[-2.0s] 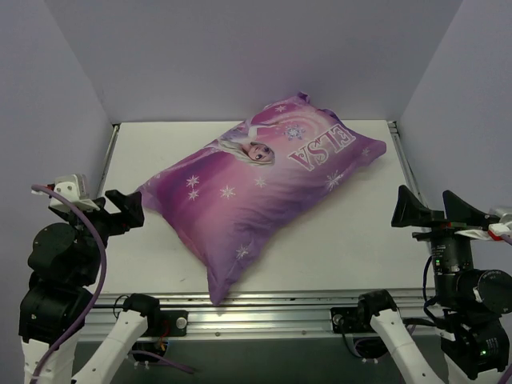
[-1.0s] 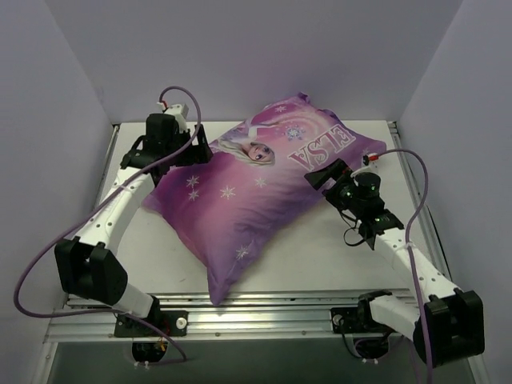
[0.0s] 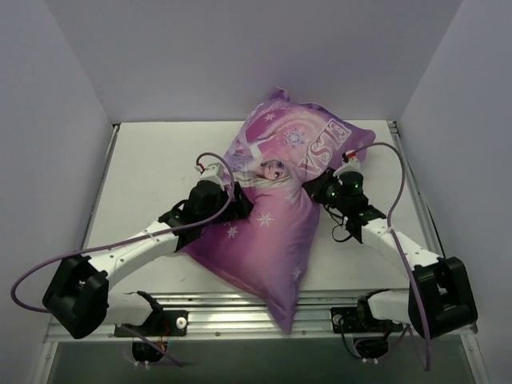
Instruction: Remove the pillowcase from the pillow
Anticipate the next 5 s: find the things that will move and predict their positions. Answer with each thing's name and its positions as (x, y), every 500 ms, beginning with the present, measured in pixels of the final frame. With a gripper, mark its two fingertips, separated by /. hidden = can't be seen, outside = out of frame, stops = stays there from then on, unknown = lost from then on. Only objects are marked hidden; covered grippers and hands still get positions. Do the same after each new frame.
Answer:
pink and purple pillowcase: (275, 200) (330, 205) (299, 212) (247, 227) (246, 221) (265, 201) (266, 196) (263, 195) (258, 197) (252, 198) (211, 198)
robot's left gripper: (232, 210)/(255, 207) (273, 211)/(294, 213) (225, 218)/(247, 215) (174, 228)/(200, 222) (195, 221)/(221, 215) (207, 156)/(233, 152) (187, 206)/(213, 199) (174, 193)/(198, 182) (178, 175)/(201, 165) (218, 204)/(237, 193) (181, 206)/(205, 198)
robot's right gripper: (302, 183)/(302, 184) (324, 144)/(325, 144) (259, 157)/(259, 157) (242, 167)/(266, 160) (261, 219)/(284, 213) (227, 242)/(248, 232) (319, 166)/(349, 174) (238, 232)/(259, 223) (266, 190)/(295, 183) (292, 173)/(316, 173) (245, 184)/(267, 178)

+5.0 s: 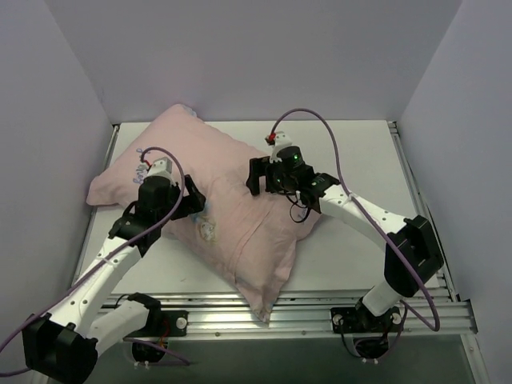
robot's left gripper: (182, 204)/(206, 197) (243, 196)/(266, 219) (261, 190)/(281, 214) (261, 182)/(280, 204) (235, 158)/(259, 174) (230, 157)/(246, 166) (238, 167)/(238, 167) (233, 173)/(233, 173) (229, 174)/(229, 174) (228, 182)/(228, 182) (228, 185)/(228, 185)
robot's right gripper: (246, 184)/(268, 178) (286, 181)/(312, 181) (286, 210)/(306, 213) (283, 208)/(301, 213) (283, 213)/(301, 218) (282, 212)/(300, 217) (272, 190)/(292, 193) (246, 185)/(263, 185) (289, 198)/(289, 198) (297, 202)/(297, 202) (259, 184)/(283, 187)

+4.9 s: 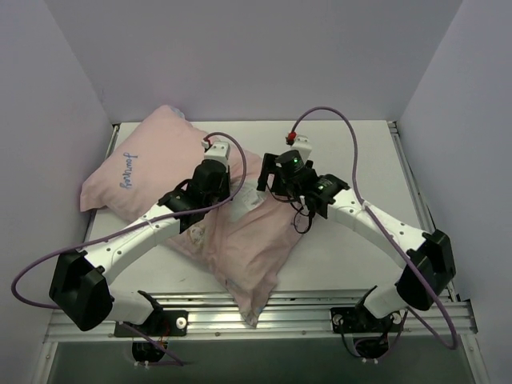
pink and purple pillowcase: (203, 201) (205, 202) (207, 206) (205, 209) (205, 209) (205, 209) (205, 209) (209, 212) (208, 214) (205, 214) (209, 209)
white pillow: (205, 198) (206, 199) (207, 203) (206, 204) (206, 204) (206, 204) (206, 204) (209, 207) (207, 208) (202, 207) (210, 202)
robot's left gripper: (228, 185)/(228, 185) (229, 191)/(229, 191) (226, 195)/(231, 195) (263, 184)/(283, 197) (270, 196)/(288, 212) (266, 200)/(288, 216) (275, 212)/(275, 212) (268, 211)/(269, 211) (255, 212)/(255, 212) (236, 212)/(237, 212) (270, 191)/(271, 191)
robot's right gripper: (260, 181)/(284, 184) (302, 207)/(318, 213) (294, 210)/(301, 214) (288, 212)/(289, 212) (288, 216)/(288, 216) (288, 217)/(288, 217) (290, 217)/(290, 217) (307, 213)/(308, 213) (311, 212)/(311, 212) (307, 212)/(307, 212) (300, 219)/(300, 219)

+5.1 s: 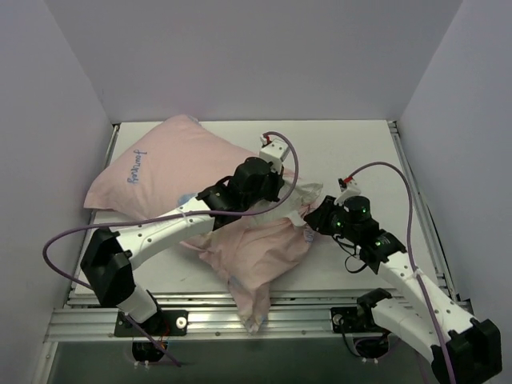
pink and purple pillowcase: (210, 207) (218, 202) (219, 202) (238, 199) (290, 194) (292, 189) (291, 188) (291, 188) (293, 187) (297, 184) (297, 183)
white pillow: (212, 201) (218, 198) (219, 199) (238, 198) (290, 193) (292, 189) (291, 188) (291, 188) (293, 187) (298, 184) (298, 183)
robot's left gripper: (283, 181)/(283, 181) (252, 172)/(280, 181) (180, 208)/(208, 202) (203, 194)/(230, 192) (237, 163)/(263, 164) (205, 204)/(231, 200) (210, 218)/(233, 212) (214, 215)/(231, 210) (211, 219)/(215, 217) (218, 216)/(218, 216) (225, 218)/(225, 218)
robot's right gripper: (304, 218)/(306, 218) (307, 215)/(324, 216) (283, 193)/(299, 191) (280, 232)/(280, 232) (260, 229)/(260, 229) (244, 221)/(244, 221) (240, 222)/(240, 222) (240, 221)/(240, 221) (257, 215)/(257, 215) (274, 214)/(274, 214) (244, 229)/(257, 219)

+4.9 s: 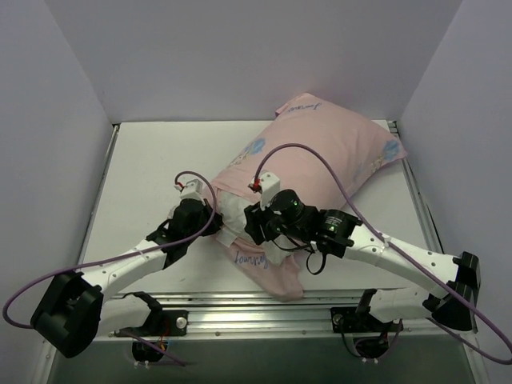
pink and purple pillowcase: (297, 183) (297, 183) (297, 183) (298, 183) (307, 180) (307, 180) (310, 184) (313, 188) (315, 188) stops
white pillow: (298, 183) (298, 183) (298, 183) (298, 183) (309, 180) (310, 180) (311, 183) (314, 186) (315, 186) stops
robot's left gripper: (224, 218)/(224, 218) (225, 218)/(225, 218) (222, 219)/(222, 219) (222, 215)/(222, 215) (224, 201)/(224, 201) (212, 203)/(212, 203) (209, 202)/(225, 201) (213, 200)/(236, 201) (223, 206)/(236, 204) (213, 215)/(219, 213) (222, 215)/(222, 215)
robot's right gripper: (247, 229)/(258, 220) (230, 239)/(248, 215) (241, 229)/(258, 212) (257, 213)/(258, 213) (289, 203)/(290, 203) (284, 210)/(285, 210) (280, 219)/(280, 219) (278, 222)/(279, 222) (276, 223)/(276, 223) (291, 217)/(292, 217) (296, 214)/(297, 214)

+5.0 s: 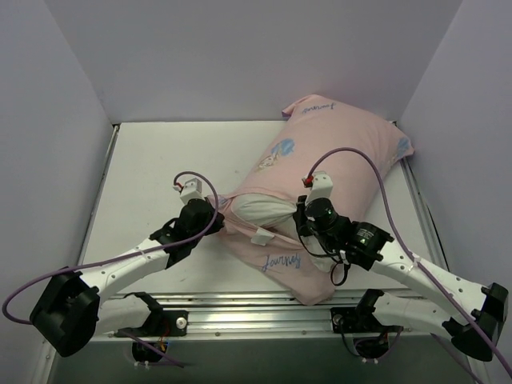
pink and purple pillowcase: (318, 187) (316, 179) (316, 181) (308, 186) (302, 186) (302, 186) (302, 186) (302, 183) (290, 170) (291, 175) (304, 171)
white pillow: (319, 186) (316, 178) (314, 180) (306, 183) (298, 184) (298, 184) (298, 184) (298, 181) (277, 178) (268, 197) (288, 204)
robot's left gripper: (222, 215)/(222, 215) (220, 208)/(220, 208) (215, 198)/(226, 192) (169, 199)/(190, 186) (208, 227)/(225, 221) (248, 238)/(266, 237) (260, 228)/(260, 228) (253, 223)/(253, 223) (216, 214)/(216, 214) (205, 238)/(205, 238) (183, 250)/(204, 245)
robot's right gripper: (296, 214)/(297, 214) (305, 197)/(306, 197) (289, 205)/(290, 204) (258, 210)/(258, 210) (230, 182)/(250, 178) (296, 187)/(323, 187) (284, 234)/(305, 227) (282, 232)/(289, 230) (299, 194)/(299, 194) (328, 199)/(328, 199) (324, 195)/(341, 200)

